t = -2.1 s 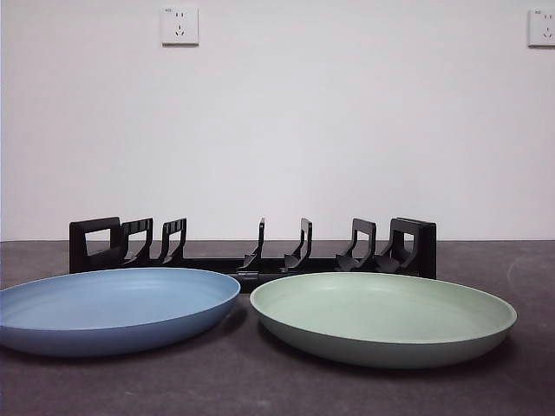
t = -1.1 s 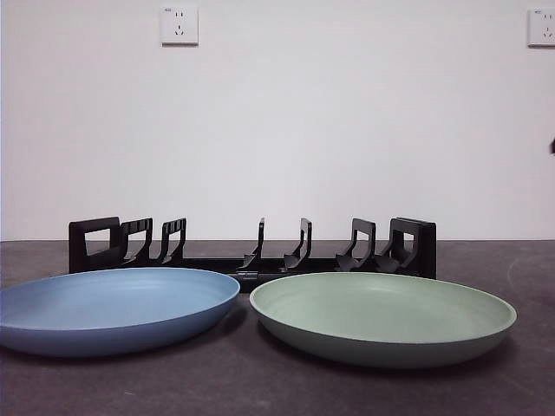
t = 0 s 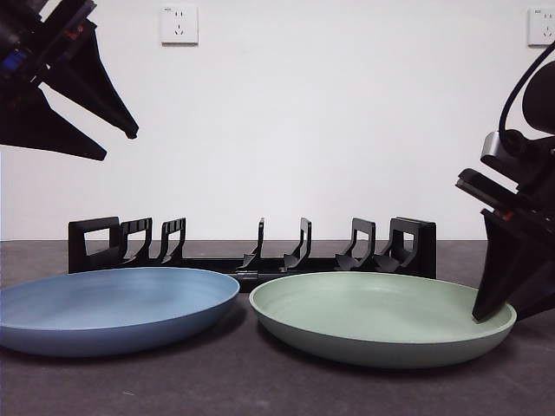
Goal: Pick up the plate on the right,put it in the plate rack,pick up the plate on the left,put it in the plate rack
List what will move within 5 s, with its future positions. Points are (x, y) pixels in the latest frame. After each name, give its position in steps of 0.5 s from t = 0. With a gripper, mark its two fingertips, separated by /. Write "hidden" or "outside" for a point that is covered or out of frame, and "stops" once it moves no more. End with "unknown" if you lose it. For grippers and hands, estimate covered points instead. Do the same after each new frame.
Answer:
green plate: (382, 319) (391, 323) (386, 256) (365, 258) (366, 259) (356, 230) (292, 125) (178, 85) (162, 155) (158, 190) (159, 196)
left gripper: (134, 136)/(104, 157) (143, 134)/(115, 154) (219, 131)/(205, 138) (274, 183)/(287, 162) (291, 292)/(301, 248) (330, 245)/(336, 225) (343, 126)/(352, 114) outside (166, 91)/(162, 95) (167, 119)/(161, 129) (168, 75)/(159, 105)
right gripper: (477, 319)/(506, 322) (484, 315)/(493, 320) (475, 250)/(484, 255) (456, 249)/(466, 254) (455, 248)/(465, 253) (448, 211)/(465, 219) (440, 109)/(475, 124) (461, 88)/(498, 100) (461, 88)/(498, 100) (453, 87)/(488, 101) (416, 90)/(447, 111)

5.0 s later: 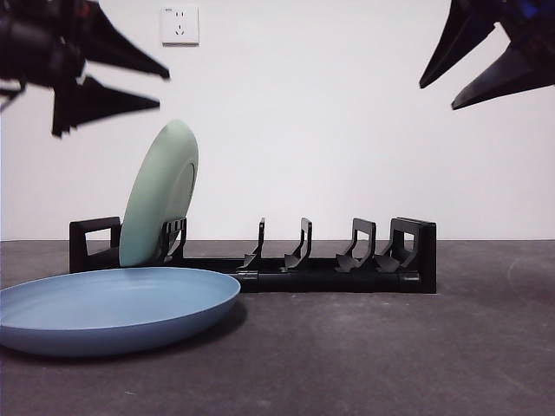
blue plate: (111, 311) (111, 311) (111, 306) (133, 273) (229, 224) (293, 189) (305, 201) (377, 170) (318, 88) (293, 139) (285, 194)
left gripper: (168, 75)/(159, 105) outside outside (47, 9)/(38, 17) (107, 6)/(97, 13) (269, 208)/(275, 168) (312, 231)/(319, 200) (440, 155)/(449, 138) (349, 7)/(343, 11) (312, 67)/(306, 71) (308, 137)/(301, 140)
right gripper: (421, 87)/(453, 107) (291, 185)/(322, 208) (223, 284)/(250, 298) (250, 287)/(258, 291) (343, 217)/(350, 219) (400, 178)/(408, 182) (410, 173)/(419, 177) (419, 70)/(463, 87) outside outside (491, 3)/(539, 16)

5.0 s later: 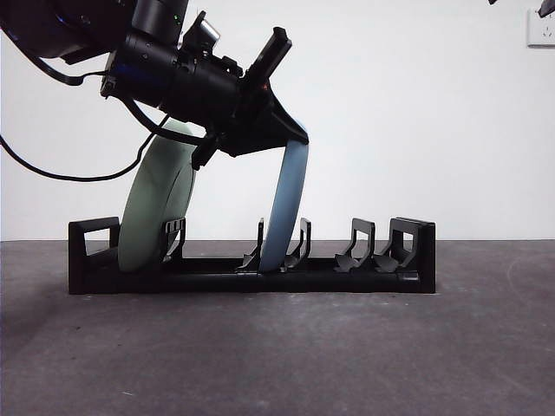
blue plate: (284, 197) (300, 203) stops
left gripper: (308, 140)/(301, 143) (327, 143)/(295, 167) outside outside outside outside outside outside outside outside outside
right gripper: (491, 3)/(539, 16) (477, 1)/(524, 18) (500, 23)/(527, 32) (515, 25)/(522, 29) outside outside outside outside outside outside outside

